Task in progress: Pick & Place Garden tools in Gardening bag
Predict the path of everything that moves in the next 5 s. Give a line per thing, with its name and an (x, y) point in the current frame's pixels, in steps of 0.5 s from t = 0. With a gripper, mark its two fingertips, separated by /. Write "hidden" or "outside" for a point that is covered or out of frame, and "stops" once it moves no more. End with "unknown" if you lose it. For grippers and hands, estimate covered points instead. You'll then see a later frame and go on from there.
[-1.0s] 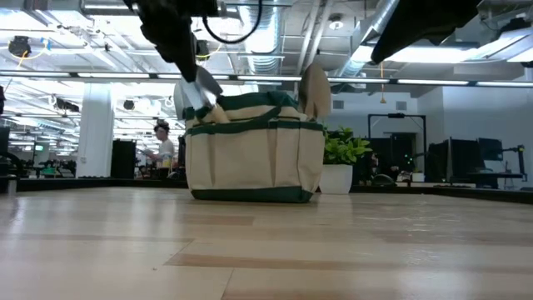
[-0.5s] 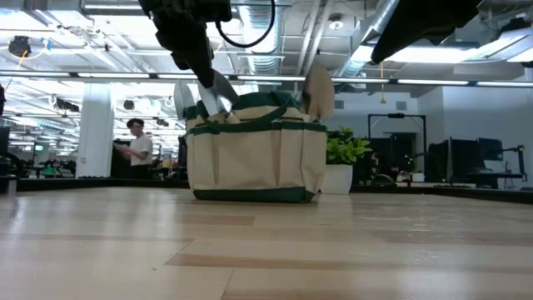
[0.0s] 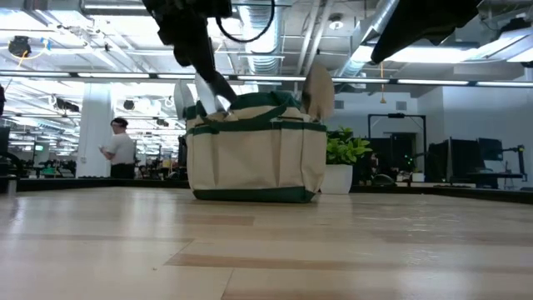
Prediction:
robot's left gripper: (215, 84)/(213, 80) outside outside outside outside outside outside (123, 34)/(123, 34) stops
robot's right gripper: (371, 58)/(371, 58) (370, 56)/(370, 56) (364, 21)/(364, 21) outside outside outside (434, 11)/(434, 11) (423, 59)/(423, 59) (423, 69)/(423, 69) stops

